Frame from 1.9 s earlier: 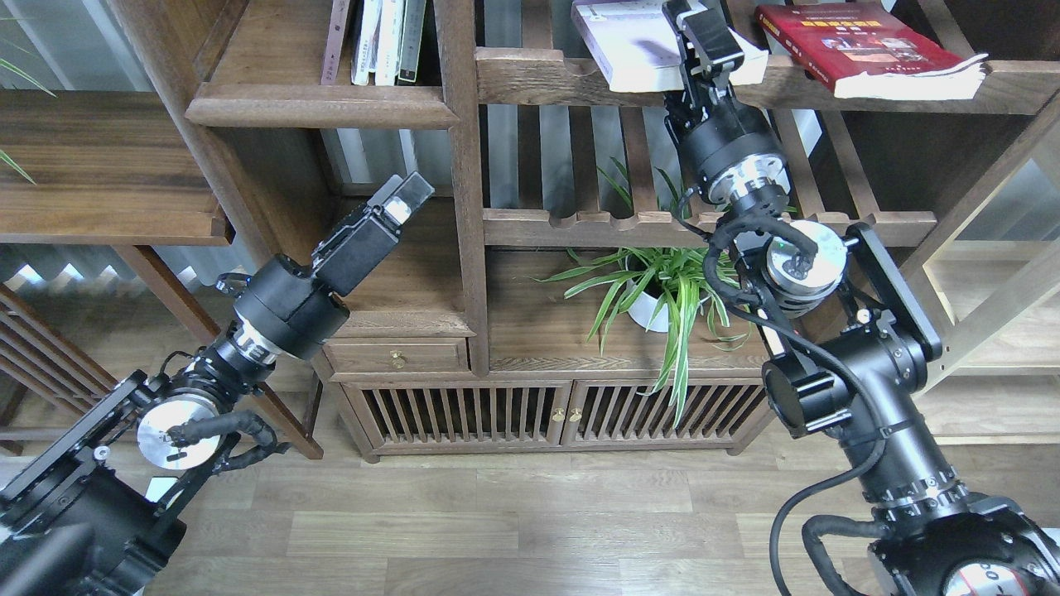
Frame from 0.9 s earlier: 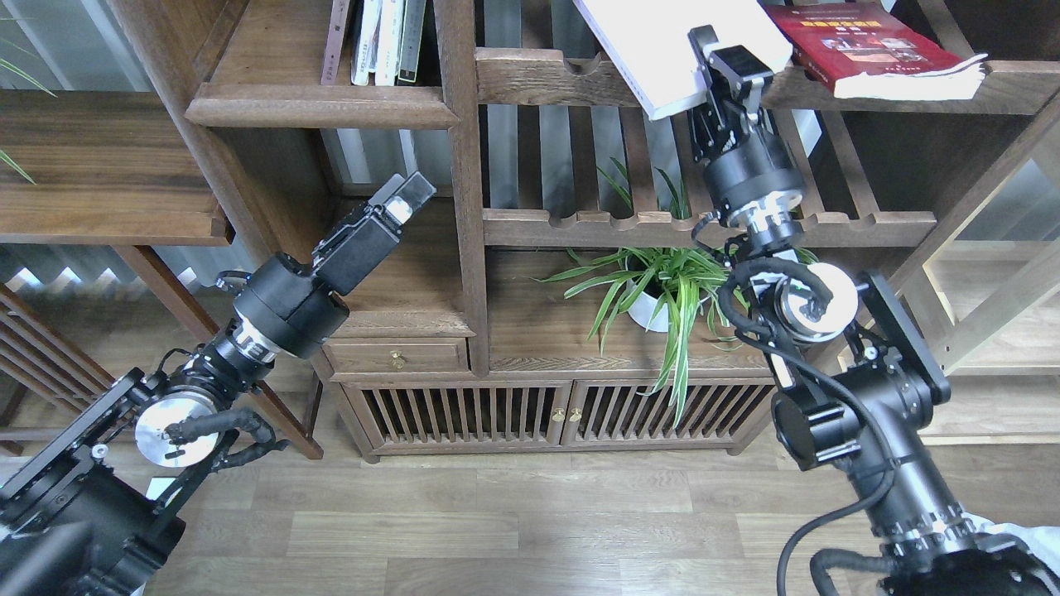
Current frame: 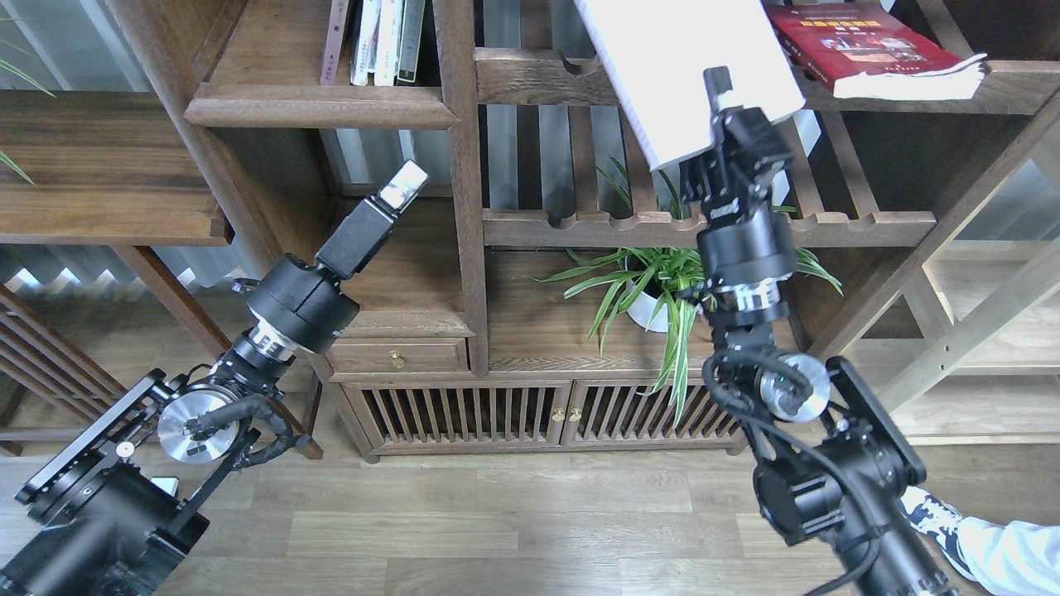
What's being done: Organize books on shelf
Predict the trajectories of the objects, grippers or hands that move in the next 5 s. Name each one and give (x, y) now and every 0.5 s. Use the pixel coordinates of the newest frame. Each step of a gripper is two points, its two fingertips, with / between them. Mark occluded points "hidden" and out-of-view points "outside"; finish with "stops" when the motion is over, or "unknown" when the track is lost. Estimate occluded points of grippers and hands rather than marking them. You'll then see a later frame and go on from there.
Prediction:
white book: (682, 56) (593, 93) (545, 116) (496, 162) (470, 196) (463, 205) (462, 204) (461, 199) (463, 194) (465, 195) (452, 191)
robot's left gripper: (394, 146)/(466, 216) (409, 170)/(479, 236) (411, 171)/(479, 234) (406, 165)/(474, 228) (417, 164)/(485, 228) (427, 168)/(481, 219) (453, 185)/(487, 219) (462, 188)/(483, 209) (479, 198)/(481, 200) (484, 201)/(486, 204) (474, 193)/(477, 197)
robot's right gripper: (703, 65)/(701, 66) (623, 130)/(621, 130) (577, 155)/(575, 155) (531, 198)/(529, 199) (512, 227)/(510, 228) (507, 232)/(505, 233) (507, 231)/(505, 232) (506, 228)/(504, 230) (506, 226)/(504, 228) (528, 216)/(483, 247) (550, 200)/(488, 241)

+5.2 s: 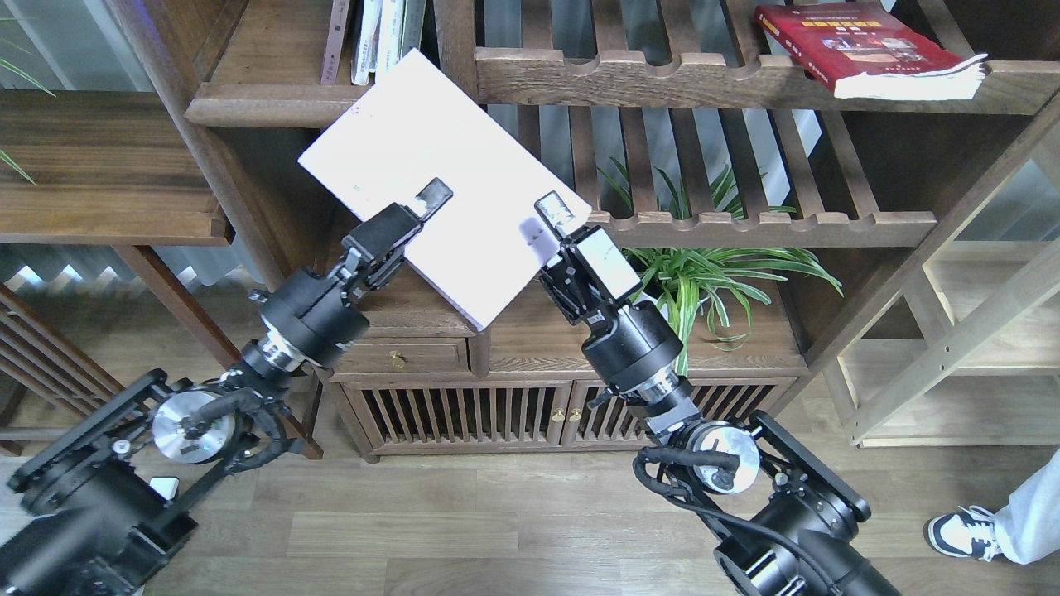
white book: (444, 187) (393, 194) (273, 136) (171, 61) (146, 27) (173, 9) (203, 0) (238, 0) (248, 0) (273, 0) (293, 0)
robot's left gripper: (460, 191)/(463, 195) (406, 200)/(409, 204) (296, 143)/(299, 147) (171, 36)/(173, 40) (172, 21)/(174, 25) outside outside outside outside outside outside
robot's right gripper: (561, 193)/(496, 234) (582, 175)/(509, 219) (594, 159)/(519, 200) (585, 162)/(512, 204) (581, 165)/(509, 207) (593, 160)/(520, 200) (610, 150)/(536, 188) (628, 144)/(553, 174) stops

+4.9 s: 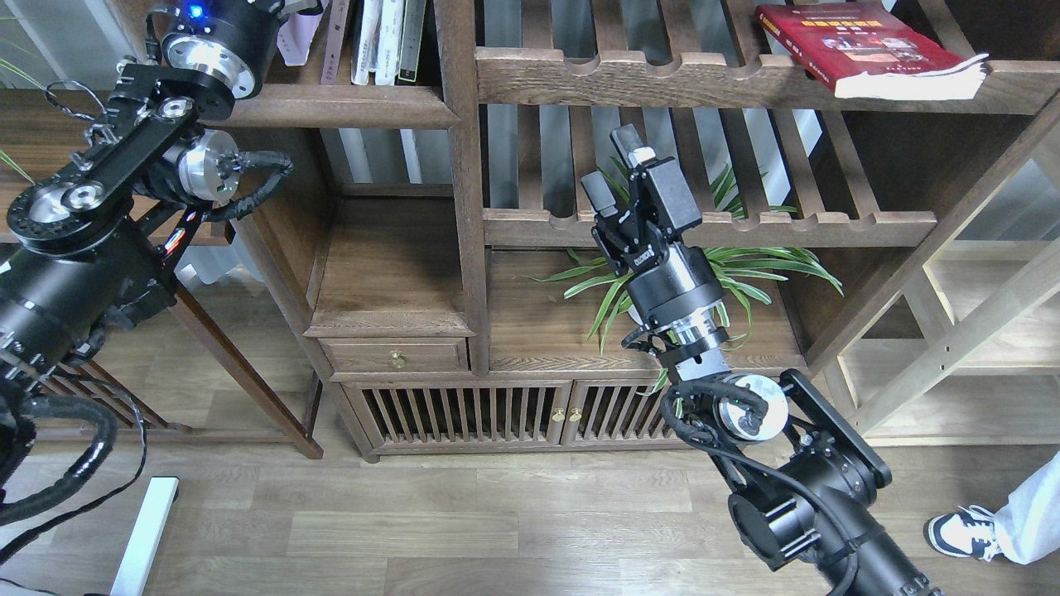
robot's right gripper: (631, 144)/(556, 172) (632, 144)/(557, 172) (632, 144)/(557, 171) (632, 144)/(557, 171) (631, 144)/(556, 171) (631, 143)/(556, 171) (629, 146)/(554, 174) (624, 152)/(550, 181) (608, 159)/(535, 191) (605, 162)/(532, 194) (626, 144)/(550, 174)

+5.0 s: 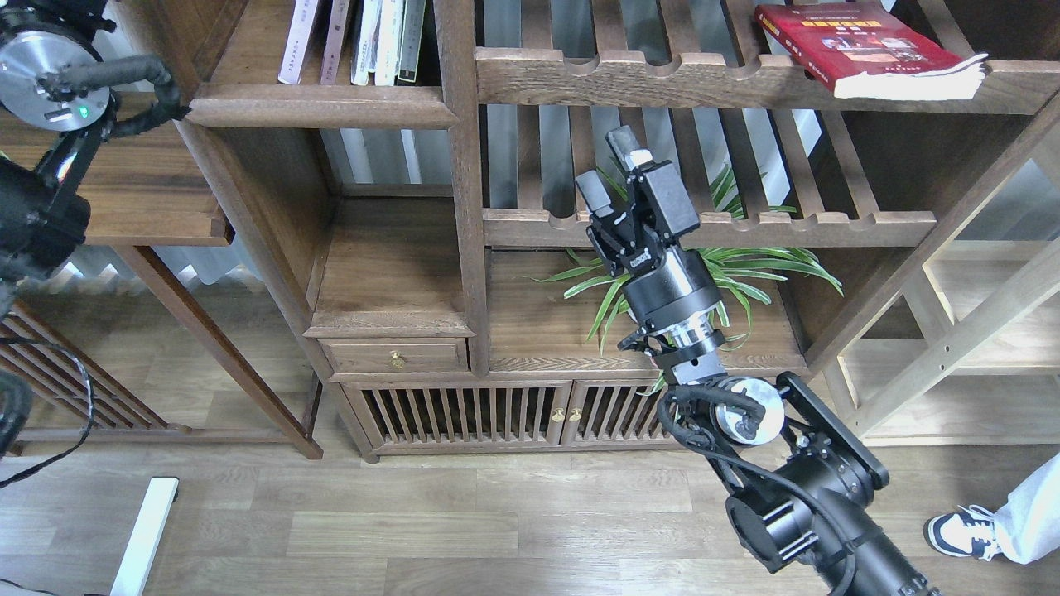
robot's left gripper: outside outside outside outside (429, 36)/(519, 112) (506, 118)/(574, 199) (524, 145)/(582, 228) (520, 145)/(579, 226) (516, 148)/(574, 228) stops
robot's right gripper: (627, 143)/(551, 173) (645, 122)/(568, 148) (715, 105)/(637, 119) (790, 126)/(711, 131) (900, 145)/(818, 147) (929, 134)/(846, 137) (948, 87)/(864, 94) (910, 81)/(831, 90) (905, 71)/(829, 77) (899, 64)/(837, 68) (887, 62)/(838, 64)

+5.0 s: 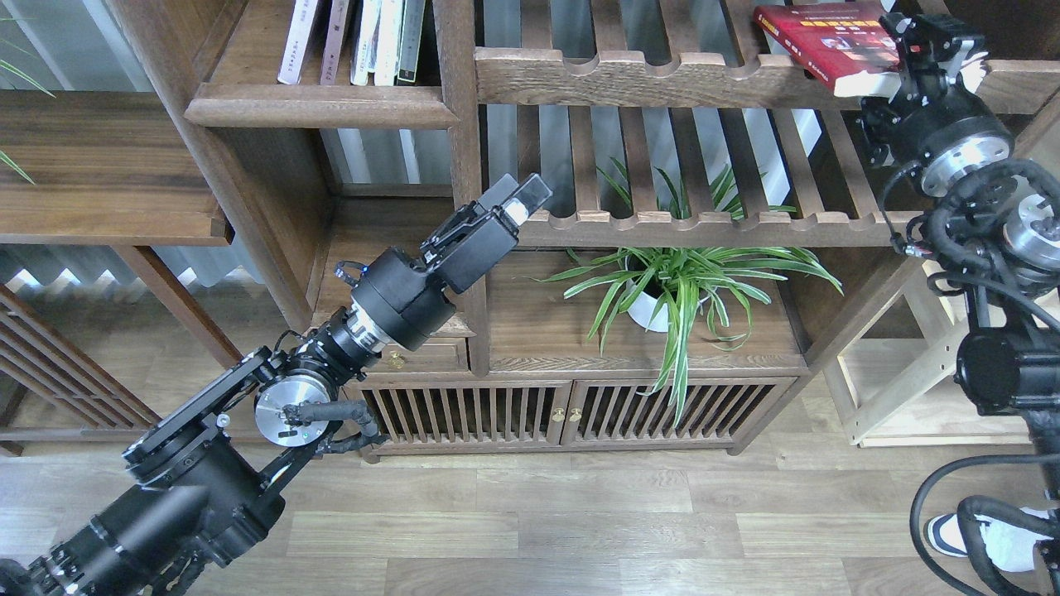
red book: (865, 48) (864, 48) (859, 45) (853, 37) (876, 12) (892, 1) (847, 21) (770, 55) (662, 101) (569, 130) (518, 146)
robot's left gripper: (511, 145)/(570, 224) (508, 147)/(567, 225) (507, 149)/(567, 227) (505, 148)/(565, 226) (495, 147)/(556, 224) (495, 153)/(554, 229) (490, 155)/(552, 228) (482, 145)/(545, 216) (471, 127)/(535, 199) (473, 118)/(538, 191) (471, 117)/(536, 190)
robot's right gripper: (886, 62)/(838, 64) (874, 74)/(835, 75) (871, 73)/(845, 73) (850, 77)/(835, 76) (860, 42)/(857, 42) (869, 7)/(866, 6) (828, 39)/(824, 39) (752, 74)/(749, 74) (662, 136)/(659, 137) (574, 163)/(571, 164) (529, 179)/(526, 181)

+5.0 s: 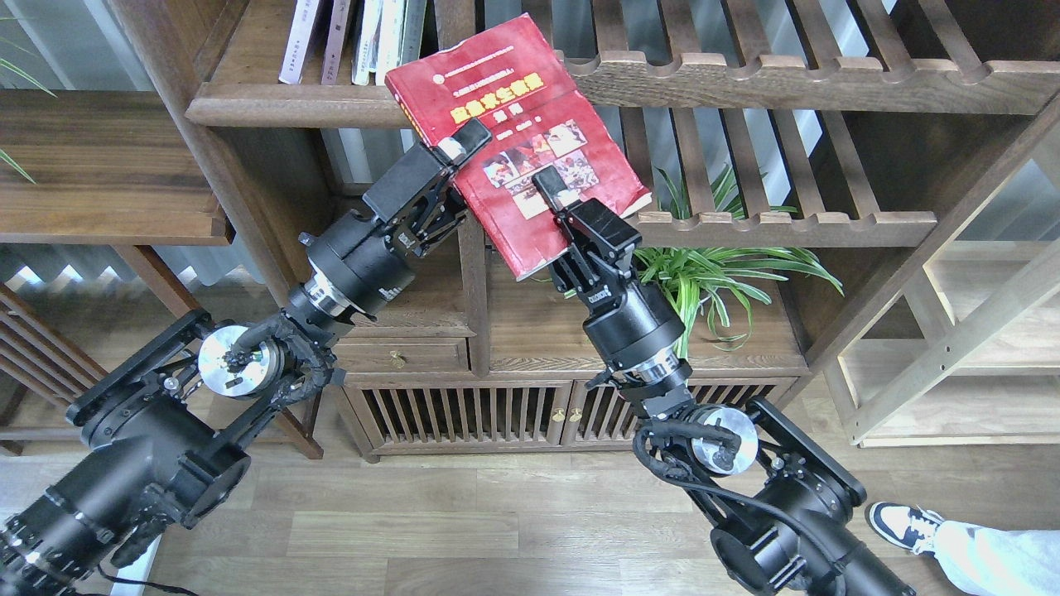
red book: (518, 146) (503, 157) (499, 162) (498, 162) (497, 161) (496, 159) (498, 157) (496, 157) (460, 148) (407, 119) (338, 53)
robot's left gripper: (471, 117)/(536, 190) (469, 117)/(534, 189) (470, 120)/(530, 186) (488, 128)/(520, 164) (500, 146)/(520, 169) (510, 157)/(511, 159) (513, 160)/(514, 161) (508, 158)/(510, 160) (471, 151)/(473, 153) (429, 116)/(429, 118) (347, 29)/(347, 29)
robot's right gripper: (530, 179)/(527, 180) (518, 189)/(514, 191) (509, 196)/(506, 198) (506, 198)/(503, 200) (505, 196)/(502, 198) (506, 193)/(503, 195) (522, 183)/(495, 199) (556, 167)/(492, 206) (611, 141)/(544, 173) (632, 142)/(565, 170) (631, 119)/(562, 149)

